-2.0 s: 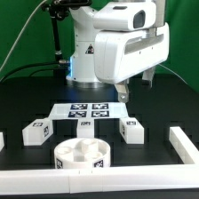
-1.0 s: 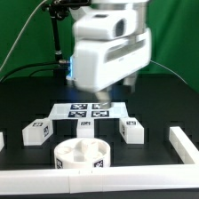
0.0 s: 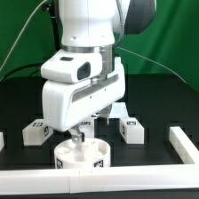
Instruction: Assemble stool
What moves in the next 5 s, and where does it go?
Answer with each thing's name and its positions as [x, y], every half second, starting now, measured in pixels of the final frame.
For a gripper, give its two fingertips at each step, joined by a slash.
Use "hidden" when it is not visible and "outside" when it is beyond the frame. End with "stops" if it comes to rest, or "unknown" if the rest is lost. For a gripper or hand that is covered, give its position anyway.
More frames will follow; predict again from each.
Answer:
round white stool seat: [82, 155] [81, 155] [82, 155] [94, 155] [113, 157] [133, 157] [148, 157] [156, 156] [158, 156] stops
gripper: [80, 142]/[100, 129] [81, 155]/[100, 140] [86, 151]/[96, 144] [87, 151]/[96, 144] [119, 154]/[126, 146] [139, 155]/[144, 147] [158, 154]/[162, 145] [164, 155]/[167, 146] [162, 159]/[168, 142] [162, 159]/[168, 141] [158, 136]/[165, 121]

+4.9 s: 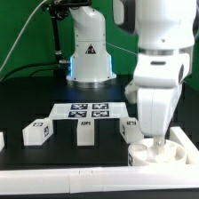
gripper: [160, 142]/[166, 126] [155, 132]/[168, 118] [136, 127]/[165, 118] [137, 125]/[171, 119] [119, 124]/[152, 120] [118, 122]/[150, 118] [119, 123]/[151, 119] [122, 123]/[153, 120] [126, 125]/[157, 122] [123, 129]/[154, 126] [122, 132]/[152, 129]

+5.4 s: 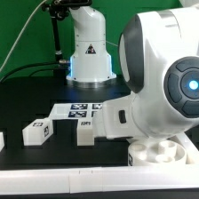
white stool leg with tags: [134, 129] [136, 117] [138, 105] [146, 98] [157, 95] [156, 104] [152, 117] [172, 121] [175, 122] [174, 129] [172, 130]
gripper: [124, 132]/[149, 129] [129, 131]/[144, 129] [132, 110]/[148, 108] [136, 108]/[153, 106] [152, 91]/[170, 87] [147, 103]/[165, 100] [134, 109]/[152, 109] [167, 111]/[182, 112] [167, 113]/[181, 114] [166, 119]/[180, 120] [163, 120]/[177, 121]

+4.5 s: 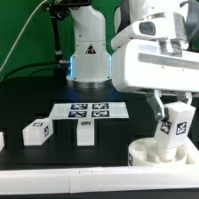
white stool leg with tags: [174, 129] [172, 130] [170, 132] [168, 134] [168, 135] [167, 137] stops
gripper: [166, 119]/[180, 120] [163, 120]/[177, 121] [163, 120]/[178, 121] [160, 127]/[174, 127] [159, 130]/[173, 131] [152, 130]/[180, 131] [152, 128]/[181, 129] [154, 102]/[186, 100] [156, 107]/[187, 101] [154, 110]/[183, 102] [157, 120]/[177, 110]

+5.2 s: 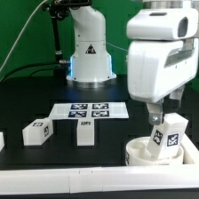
gripper: [159, 123]/[172, 111] [173, 130]/[164, 118] [173, 131]/[153, 119] [180, 139]/[159, 125] [180, 134]/[170, 127] [176, 134]/[169, 128] [170, 134]/[176, 128] [170, 135]/[182, 131] [157, 137]/[177, 136] [156, 137]/[178, 139] [157, 136]/[177, 143]

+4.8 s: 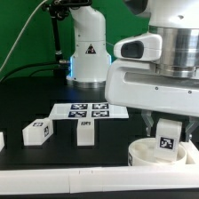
gripper: [157, 137]/[179, 141] [156, 136]/[170, 144] [164, 132]/[168, 140] [166, 130]/[166, 142] [177, 120]/[188, 134] [173, 108]/outside [165, 110]/outside [163, 112]/outside [167, 118]/[194, 109] [165, 128]/[184, 117] [159, 140]/[179, 130]

